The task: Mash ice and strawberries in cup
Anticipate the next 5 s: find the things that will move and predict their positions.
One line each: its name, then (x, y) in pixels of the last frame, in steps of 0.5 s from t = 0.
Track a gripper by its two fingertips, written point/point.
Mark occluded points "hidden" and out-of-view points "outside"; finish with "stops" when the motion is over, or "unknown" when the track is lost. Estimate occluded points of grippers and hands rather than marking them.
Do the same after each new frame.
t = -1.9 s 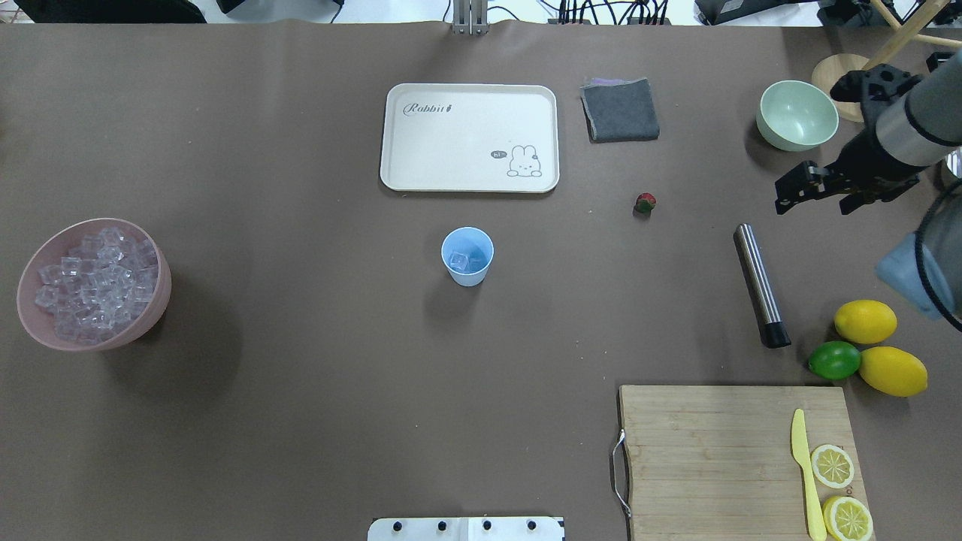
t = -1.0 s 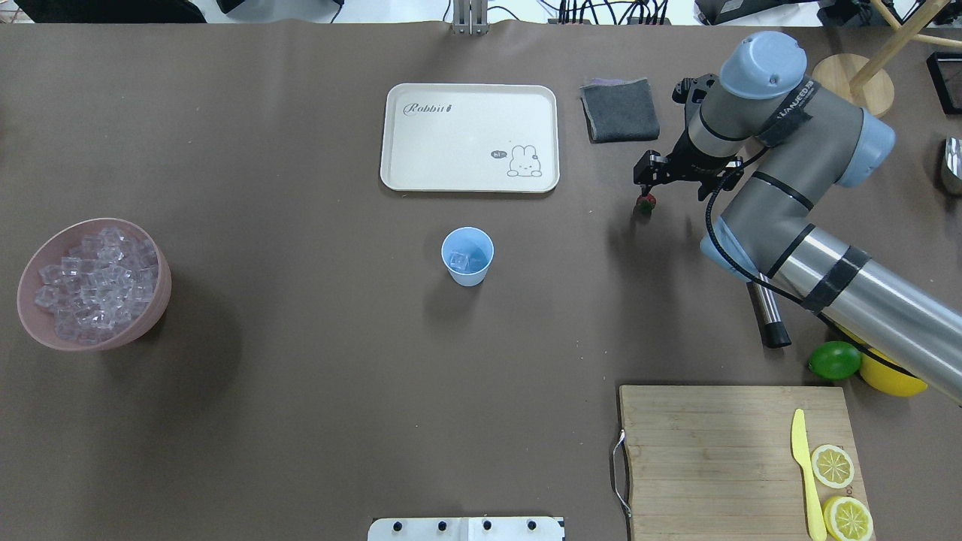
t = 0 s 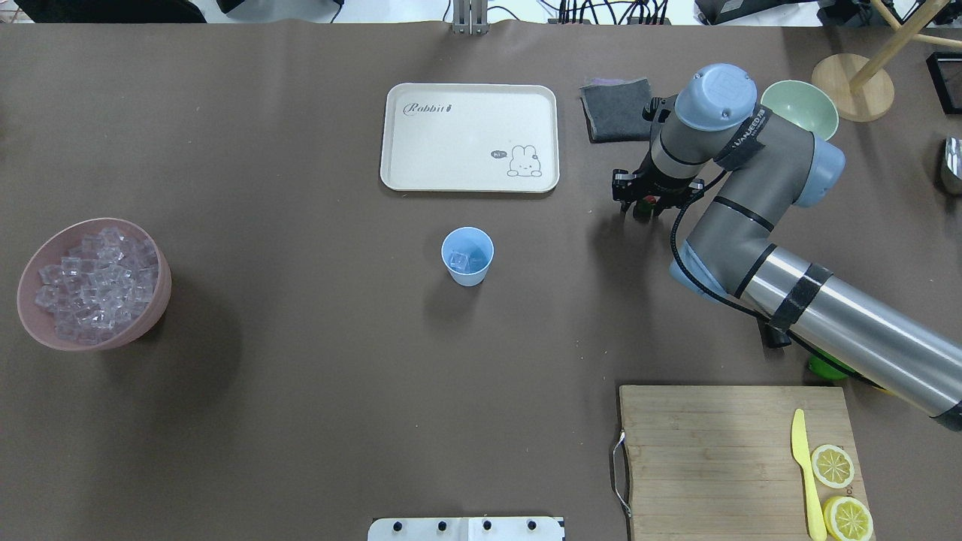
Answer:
red strawberry: (645, 204) (637, 192) hidden (471, 243) (477, 259) (473, 266) stops
robot's right gripper: (624, 208)/(655, 212) (615, 195)/(632, 198) (498, 231)/(517, 232) (449, 241)/(470, 243) (435, 238)/(485, 243) (496, 231)/(554, 242) (610, 205)/(668, 211) (693, 222)/(750, 219) (724, 241)/(778, 234) (734, 248)/(789, 244) (729, 254)/(782, 251)

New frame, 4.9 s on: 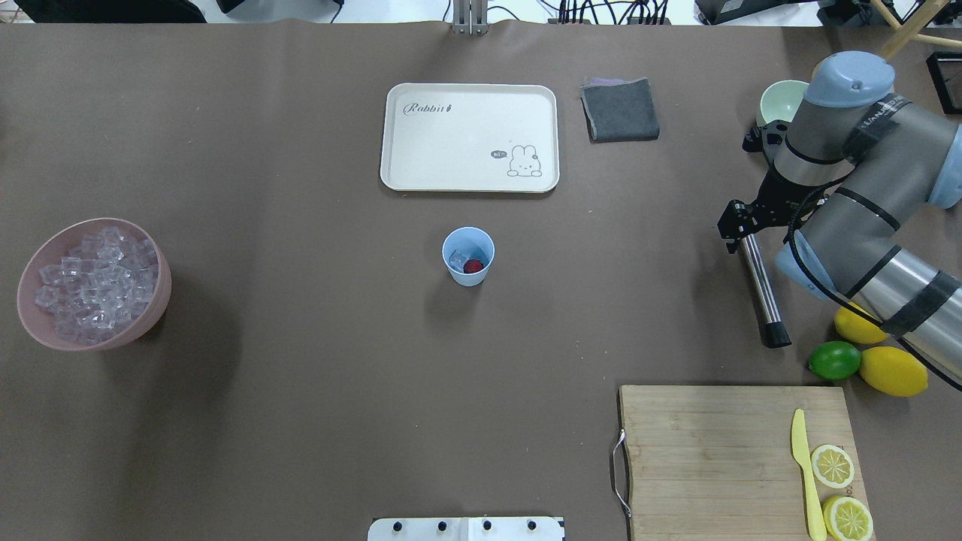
steel muddler with black tip: (761, 286) (761, 286) (759, 282) (742, 244) (725, 206) (698, 167) (636, 149) (550, 169) (505, 183) (484, 190) (474, 193)
robot's right gripper: (730, 252)/(783, 249) (734, 260)/(771, 257) (736, 263)/(767, 261) (737, 267)/(753, 266) (707, 207)/(723, 206) (691, 134)/(709, 131) (623, 123)/(640, 117) (528, 155)/(545, 147) (485, 165)/(502, 157) (466, 173)/(484, 165) (465, 193)/(482, 185)

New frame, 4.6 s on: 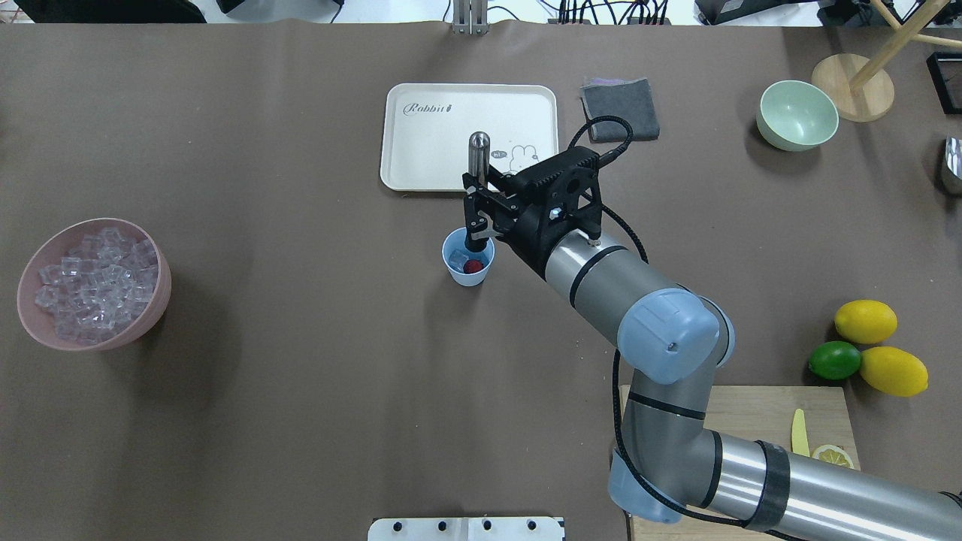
steel muddler with black tip: (478, 192) (473, 193) (467, 193) (461, 194) (466, 192) (490, 171) (592, 213) (680, 250) (727, 250) (760, 253) (757, 261)
robot's right gripper: (465, 178)/(482, 171) (464, 195)/(481, 188) (434, 175)/(452, 166) (448, 182)/(465, 174) (446, 177)/(463, 168) (473, 150)/(492, 144) (588, 190)/(608, 189) (671, 217)/(690, 218) (732, 225)/(749, 224) (754, 237)/(770, 236) (749, 244)/(764, 244)

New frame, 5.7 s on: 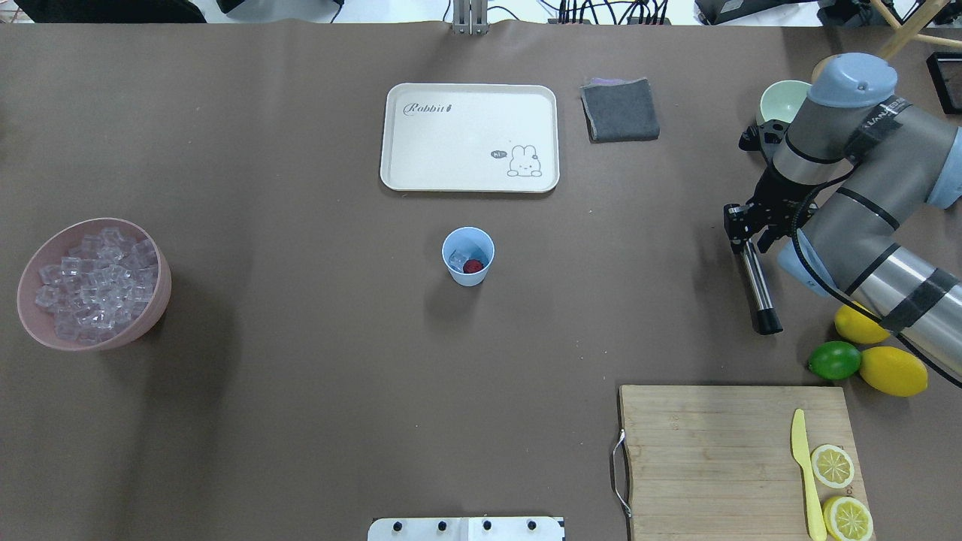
robot's right gripper: (734, 252)/(756, 251) (728, 208)/(781, 206) (831, 160)/(887, 157) outside outside outside outside outside outside outside outside

